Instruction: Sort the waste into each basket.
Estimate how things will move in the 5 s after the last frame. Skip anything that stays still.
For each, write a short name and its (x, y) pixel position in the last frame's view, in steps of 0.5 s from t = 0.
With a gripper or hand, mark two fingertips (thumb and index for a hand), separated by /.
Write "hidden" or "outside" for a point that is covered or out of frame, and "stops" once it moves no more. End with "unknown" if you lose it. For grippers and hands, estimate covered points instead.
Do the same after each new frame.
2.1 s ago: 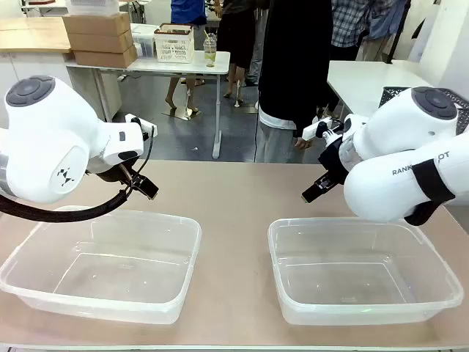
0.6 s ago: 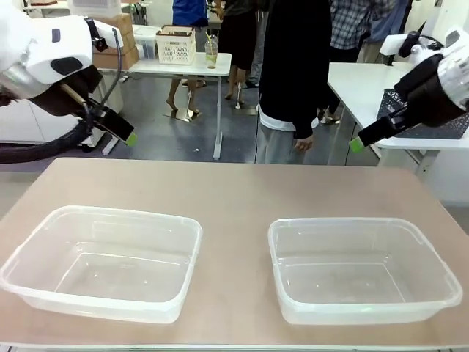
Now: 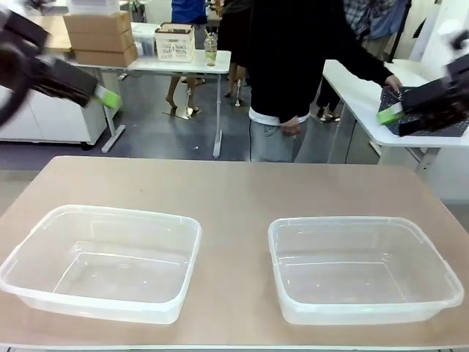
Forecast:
dark gray perforated basket: (425, 113) (407, 123) (386, 171) (387, 186) stops
small crushed red can: hidden (424, 111) (404, 169) (400, 186) (395, 189) hidden hidden hidden (377, 181) hidden (370, 175)
crushed black Pepsi can: hidden hidden (375, 180) (375, 181) (375, 183) (376, 186) (376, 189) (378, 193) (383, 195) stops
large dented red can: hidden (431, 132) (409, 189) (405, 205) (405, 205) hidden hidden hidden hidden (407, 204) (411, 206)
crumpled clear bottle with purple label: hidden hidden (376, 155) (379, 170) (381, 171) hidden hidden hidden (399, 190) hidden (396, 192)
hand on the left: (300, 130)/(294, 136) (242, 150)/(238, 158) (231, 150)/(227, 157) outside outside outside outside outside outside outside outside
hand on the right: (396, 92)/(402, 89) (386, 99)/(396, 98) (394, 141)/(406, 140) (399, 164)/(414, 167) (397, 181)/(415, 191) (395, 189)/(412, 200) (392, 196)/(408, 205) (385, 194)/(399, 200) outside outside (416, 195)/(425, 200)
robot's left gripper: (112, 103)/(89, 102) outside/(11, 99) (15, 62)/(24, 93) (9, 70)/(18, 100) outside outside (10, 193)/outside (12, 192)/outside (28, 224)/(7, 210) (45, 249)/(34, 236) (46, 247)/(38, 239)
robot's right gripper: (396, 133)/(379, 119) (461, 137)/outside (456, 131)/(468, 91) (434, 136)/(441, 97) (267, 198)/(239, 178) (249, 215)/(219, 200) (220, 256)/(175, 237) (221, 256)/(177, 237) (226, 264)/(183, 250) (198, 282)/(176, 276) (197, 279)/(174, 273)

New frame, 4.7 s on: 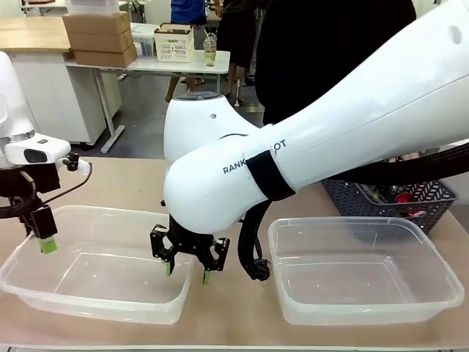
clear plastic tub: (104, 265) (105, 267) (105, 257) (111, 242) (129, 229) (156, 217) (223, 212) (239, 212) (242, 214) stops
small crushed red can: hidden (370, 175) (368, 168) (366, 161) (362, 164) (359, 168) (359, 173) (360, 167) (361, 157) (357, 144) (258, 98)
crushed black Pepsi can: (383, 194) (383, 194) hidden (383, 189) (380, 187) (376, 183) (371, 175) (370, 174) (369, 176) (367, 176) (380, 187)
large dented red can: (407, 204) (413, 207) (411, 190) (392, 169) (396, 189) (400, 206) (403, 207) hidden hidden hidden (361, 171)
crumpled clear bottle with purple label: hidden (396, 192) hidden (379, 167) (383, 175) stops
hand on the left: outside outside outside (358, 150)/(353, 164) (358, 150)/(350, 160) (358, 151)/(350, 159) (366, 157)/(357, 168) (367, 153)/(358, 167) (365, 147)/(357, 163) (361, 138)/(353, 154) (262, 87)/(265, 116)
hand on the right: outside (416, 195)/(425, 200) outside (376, 155)/(396, 166) (367, 154)/(384, 168) (364, 158)/(379, 174) (381, 180)/(403, 194) (380, 171)/(398, 182) (374, 153)/(386, 162) (366, 138)/(375, 147) (358, 161)/(374, 177)
robot's left gripper: (42, 249)/(40, 246) (43, 242)/(42, 241) (44, 235)/(42, 234) (39, 221)/(36, 220) (56, 199)/(53, 199) (71, 195)/(67, 195) (131, 195)/(127, 195) (163, 195)/(159, 195) stops
robot's right gripper: (187, 282)/(184, 282) (194, 279)/(180, 275) (195, 273)/(193, 272) (217, 247)/(214, 247) (238, 225)/(235, 225) (254, 214)/(251, 214) (307, 196)/(304, 196) (322, 211)/(320, 211) stops

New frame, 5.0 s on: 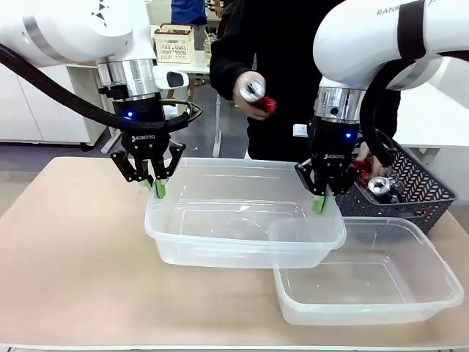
clear plastic tub: (245, 216) (245, 216) (245, 216) (245, 216) (245, 216) (245, 216) (245, 216) (245, 216) (245, 216) (244, 211) (248, 173)
small crushed red can: (258, 98) (218, 209) (219, 215) (221, 220) (221, 222) (220, 223) (217, 225) (217, 229) (218, 230) (217, 227) (226, 189)
crushed black Pepsi can: (380, 187) (403, 202) (336, 178) (270, 155) (252, 195) (250, 224) (255, 228) (256, 230) (255, 231) (254, 227) (258, 188)
large dented red can: (361, 171) (369, 179) (370, 179) (371, 180) hidden (256, 103) (270, 159) (289, 216) (292, 216) (291, 213) (288, 173)
hand on the left: (262, 87)/(265, 116) (233, 176)/(218, 194) (242, 162)/(228, 183) (252, 148)/(237, 172) (278, 123)/(274, 147) (268, 99)/(267, 123) (255, 107)/(241, 123) (239, 134)/(222, 145) (237, 126)/(230, 145) (206, 120)/(224, 148) (196, 112)/(221, 148)
hand on the right: (358, 161)/(374, 177) (392, 200)/(415, 201) (376, 184)/(402, 194) (361, 168)/(388, 186) outside (308, 109)/(315, 114) (344, 117)/(349, 123) (384, 120)/(383, 130) outside (299, 117)/(282, 155) (291, 110)/(283, 147)
robot's left gripper: (161, 196)/(158, 196) (161, 196)/(158, 196) (161, 196)/(158, 197) (161, 196)/(158, 197) (161, 196)/(158, 197) (161, 196)/(158, 197) (161, 196)/(158, 197) (161, 196)/(158, 197) (161, 196)/(158, 197) (162, 196)/(158, 196) (177, 152)/(174, 153)
robot's right gripper: (321, 212)/(319, 212) (321, 212)/(319, 212) (321, 212)/(319, 212) (321, 212)/(319, 212) (321, 212)/(319, 212) (321, 212)/(319, 212) (321, 212)/(319, 212) (321, 212)/(319, 212) (321, 212)/(319, 212) (321, 212)/(319, 212) (315, 163)/(313, 163)

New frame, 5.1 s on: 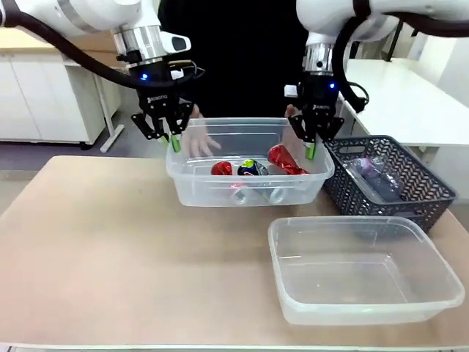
clear plastic tub: (249, 164) (242, 168) (245, 167) (245, 167) (245, 165) (243, 166) (241, 166) (239, 165) (222, 154) (164, 141) (114, 147)
small crushed red can: (229, 180) (223, 183) (227, 183) (228, 183) (229, 180) (228, 181) (227, 182) (224, 181) (209, 168) (150, 143) (107, 140)
crushed black Pepsi can: (259, 178) (251, 183) (256, 181) (256, 181) (256, 179) (253, 181) (251, 181) (249, 181) (234, 170) (162, 152) (105, 156)
large dented red can: (287, 163) (275, 169) (280, 167) (280, 167) (281, 165) (280, 166) (278, 166) (275, 165) (263, 158) (178, 156) (109, 170)
hand on the left: (196, 110)/(221, 148) (193, 121)/(213, 161) (197, 121)/(215, 160) (197, 121)/(216, 160) (199, 120)/(217, 157) (201, 122)/(218, 158) (201, 123)/(216, 157) (198, 123)/(214, 157) (172, 110)/(183, 143) (132, 101)/(138, 130) outside
hand on the right: (289, 109)/(283, 145) (280, 125)/(273, 158) (281, 124)/(276, 155) (282, 124)/(277, 155) (284, 122)/(279, 154) (285, 124)/(279, 154) (284, 124)/(278, 154) (280, 124)/(276, 153) (274, 118)/(270, 148) (238, 110)/(222, 150) outside
robot's left gripper: (178, 151)/(175, 151) (172, 154)/(169, 154) (175, 153)/(172, 153) (189, 147)/(158, 151) (184, 138)/(155, 140) (180, 127)/(145, 132) (183, 131)/(151, 137) (181, 126)/(148, 132) (138, 130)/(101, 132) (151, 145)/(112, 146) (275, 236)/(226, 236)
robot's right gripper: (313, 160)/(311, 160) (301, 167)/(299, 167) (304, 164)/(303, 164) (309, 163)/(301, 162) (332, 145)/(313, 136) (339, 140)/(318, 117) (338, 141)/(317, 118) (339, 141)/(318, 118) (459, 174)/(434, 148) outside/(440, 170) outside/(455, 250)

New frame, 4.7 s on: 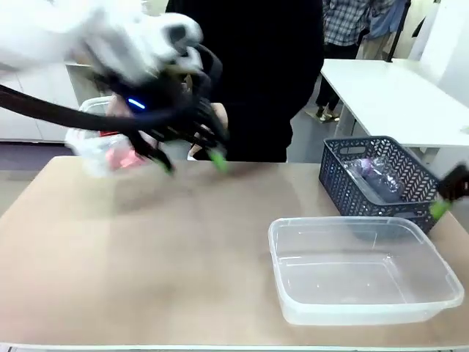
clear plastic tub: (132, 136) (102, 154) (72, 172) stops
clear plastic tub: (362, 271) (362, 271) (362, 271) (362, 271) (362, 271) (362, 271) (354, 260) (334, 235) (314, 209) (254, 196) (240, 197)
small crushed red can: (116, 132) (101, 145) (87, 158) stops
crushed black Pepsi can: (121, 145) (94, 163) (67, 180) stops
large dented red can: (126, 157) (97, 178) (69, 199) stops
large clear bottle with black neck ring: (369, 187) (369, 187) (369, 187) (369, 187) (369, 187) (374, 187) (377, 187) hidden hidden (383, 187) (386, 187)
hand on the left: (117, 101)/(121, 128) outside outside outside (372, 175)/(377, 196) (386, 168)/(384, 191) (394, 164)/(388, 188) outside outside (370, 175)/(370, 193) (369, 171)/(372, 191)
hand on the right: (217, 108)/(192, 153) outside outside (299, 101)/(299, 112) (369, 158)/(383, 180) (367, 140)/(378, 155) (367, 133)/(376, 145) (368, 143)/(376, 157) (369, 153)/(377, 169) outside outside
robot's left gripper: (215, 165)/(169, 169) (274, 227)/(226, 228) (280, 248)/(233, 247) (301, 265)/(256, 263) (299, 279)/(262, 275) (288, 275)/(273, 274) (279, 275)/(277, 274) (277, 250)/(274, 249) (227, 219)/(224, 218) (151, 194)/(148, 194) (153, 195)/(151, 195)
robot's right gripper: outside/(435, 211) outside/(453, 249) outside/(438, 267) outside/(436, 292) (430, 283)/(429, 283) (423, 267)/(421, 267) (431, 272)/(429, 272) (445, 262)/(442, 262) (397, 209)/(395, 208) (324, 194)/(321, 194) (313, 198)/(311, 198)

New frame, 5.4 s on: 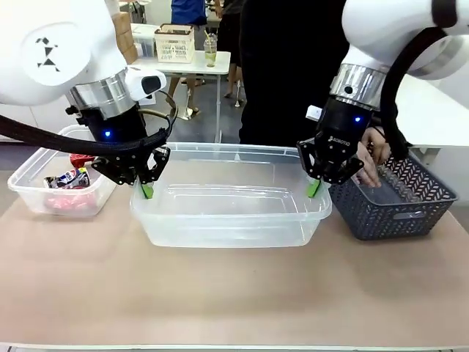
crumpled clear bottle with purple label: (369, 176) hidden (249, 95) (265, 175) (271, 207) (271, 208) (271, 210) (269, 213) (271, 221) stops
large clear bottle with black neck ring: (390, 187) (392, 186) (392, 183) hidden hidden hidden (248, 177) (244, 188) (245, 193) (244, 190) (244, 188)
crushed clear bottle with blue cap: (372, 189) (372, 189) (372, 189) (372, 189) (372, 189) (371, 188) (358, 172) (292, 95) (226, 175) (217, 201) (218, 204)
hand on the left: (372, 169)/(380, 186) outside (250, 78)/(234, 100) (259, 106)/(250, 126) (254, 130)/(245, 146) (241, 152)/(226, 161) (242, 156)/(225, 161) (303, 91)/(297, 107) (236, 176)/(222, 185) (237, 97)/(235, 110) (191, 94)/(201, 103)
hand on the right: (364, 145)/(377, 163) (364, 168)/(402, 180) (364, 165)/(407, 181) outside outside outside (358, 174)/(362, 183) (303, 99)/(290, 111) outside (317, 110)/(308, 129) (277, 102)/(274, 115)

